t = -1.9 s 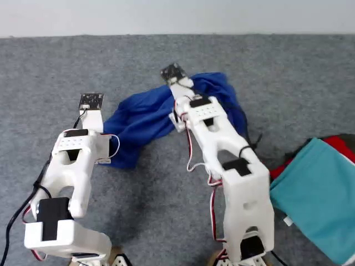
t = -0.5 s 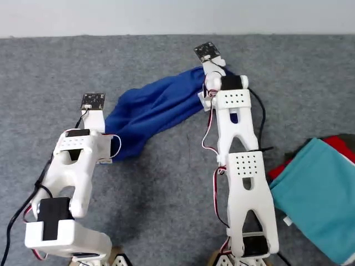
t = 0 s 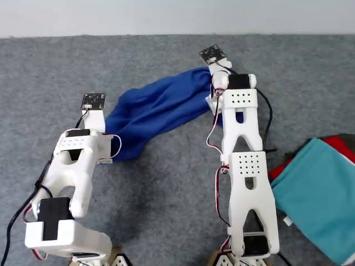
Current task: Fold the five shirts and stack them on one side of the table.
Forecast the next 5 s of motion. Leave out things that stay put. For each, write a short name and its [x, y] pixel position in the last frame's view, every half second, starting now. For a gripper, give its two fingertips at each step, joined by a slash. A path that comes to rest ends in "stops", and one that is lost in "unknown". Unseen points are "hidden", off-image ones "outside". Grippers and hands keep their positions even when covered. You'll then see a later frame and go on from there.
blue T-shirt: [172, 110] [172, 108] [167, 99] [155, 134] [140, 162] [138, 151] [153, 130] [155, 132] stops
left gripper: [101, 135]/[105, 135] [101, 135]/[105, 135] [91, 120]/[96, 120] [39, 149]/[44, 148] [1, 153]/[6, 152] [22, 92]/[27, 91] [75, 48]/[81, 48] [92, 65]/[102, 65] [93, 57]/[108, 54] [106, 89]/[122, 90] [120, 170]/[132, 180]
right gripper: [217, 93]/[221, 90] [209, 76]/[213, 74] [207, 55]/[211, 53] [223, 94]/[229, 91] [231, 130]/[237, 127] [218, 122]/[223, 119] [217, 87]/[222, 85] [236, 90]/[245, 86] [239, 101]/[249, 97] [239, 122]/[249, 117] [237, 148]/[248, 143]

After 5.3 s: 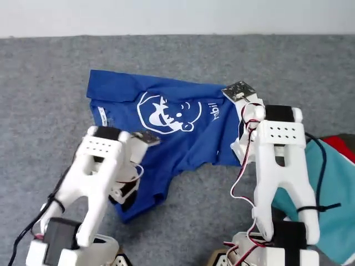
blue T-shirt: [155, 133] [155, 133] [157, 131] [158, 129] [160, 126] [162, 123] [160, 128] [158, 134] [155, 141] stops
left gripper: [112, 199]/[125, 211] [119, 209]/[127, 217] [122, 197]/[127, 201] [122, 185]/[126, 188] [124, 174]/[128, 177] [114, 158]/[119, 161] [108, 165]/[115, 169] [104, 177]/[114, 183] [101, 189]/[113, 197] [114, 203]/[125, 212] [119, 208]/[127, 214]
right gripper: [236, 156]/[247, 151] [236, 156]/[247, 151] [230, 160]/[242, 156] [224, 159]/[235, 155] [226, 158]/[231, 155] [230, 157]/[235, 155] [236, 154]/[240, 152] [241, 150]/[245, 148] [246, 146]/[251, 144] stops

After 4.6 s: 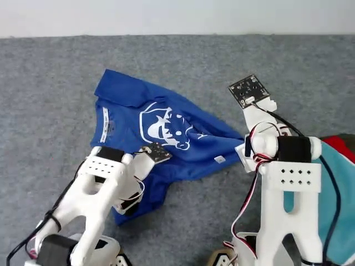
blue T-shirt: [154, 142] [154, 142] [155, 140] [158, 133] [158, 127] [149, 125] [150, 135] [147, 74] [145, 92] [142, 109] [156, 135]
left gripper: [118, 207]/[130, 216] [119, 208]/[127, 214] [122, 198]/[126, 201] [123, 163]/[127, 166] [101, 148]/[106, 150] [68, 137]/[73, 139] [59, 124]/[65, 125] [33, 13]/[40, 14] [38, 51]/[45, 52] [44, 89]/[50, 90] [52, 132]/[58, 134]
right gripper: [247, 146]/[251, 143] [247, 146]/[251, 143] [247, 146]/[251, 143] [247, 145]/[251, 143] [248, 144]/[253, 141] [250, 142]/[255, 139] [251, 136]/[256, 133] [251, 58]/[256, 56] [253, 77]/[258, 74] [256, 95]/[261, 92] [264, 146]/[269, 143]

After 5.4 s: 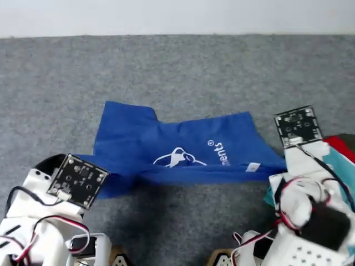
blue T-shirt: [169, 152] [168, 158] [165, 155] [166, 152] [166, 149] [166, 149] [166, 149] [166, 148] [166, 147] stops
left gripper: [60, 158]/[67, 161] [70, 155]/[76, 158] [85, 130]/[91, 132] [92, 123]/[97, 125] [99, 116]/[103, 118] [99, 113]/[108, 115] [95, 121]/[106, 125] [99, 145]/[109, 149] [99, 142]/[107, 145] [99, 139]/[104, 142] [83, 136]/[92, 140]
right gripper: [283, 169]/[288, 166] [267, 181]/[272, 178] [256, 144]/[261, 141] [252, 133]/[257, 131] [248, 123]/[252, 121] [246, 121]/[252, 118] [247, 119]/[256, 116] [245, 120]/[255, 117] [245, 120]/[255, 117] [245, 120]/[255, 117] [247, 127]/[255, 125]

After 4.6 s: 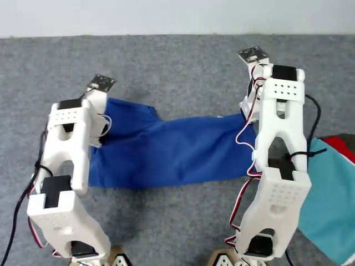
left gripper: [98, 140]/[103, 142] [79, 135]/[89, 140] [90, 154]/[100, 159] [98, 161]/[107, 165] [103, 165]/[112, 169] [93, 165]/[104, 169] [73, 176]/[85, 178] [77, 174]/[94, 176] [82, 183]/[100, 184] [86, 181]/[91, 182] [84, 183]/[89, 183]
right gripper: [245, 120]/[255, 117] [248, 129]/[255, 127] [243, 131]/[251, 129] [240, 132]/[248, 130] [239, 134]/[247, 132] [242, 137]/[250, 135] [245, 148]/[254, 145] [245, 147]/[254, 145] [245, 152]/[255, 150] [242, 168]/[252, 166] [239, 180]/[245, 179]

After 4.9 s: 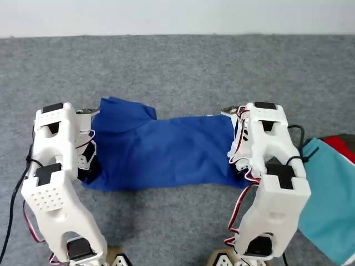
blue T-shirt: [163, 149] [159, 157] [156, 165] [154, 169] stops
left gripper: [86, 181]/[91, 182] [78, 188]/[83, 188] [71, 195]/[76, 195] [67, 199]/[74, 199] [65, 192]/[74, 192] [62, 177]/[72, 179] [47, 186]/[53, 188] [43, 169]/[47, 169] [69, 99]/[73, 98] [92, 109]/[96, 108] [92, 110]/[96, 109]
right gripper: [239, 178]/[245, 177] [239, 187]/[244, 186] [239, 197]/[244, 196] [240, 199]/[246, 198] [242, 196]/[249, 194] [244, 191]/[251, 189] stops

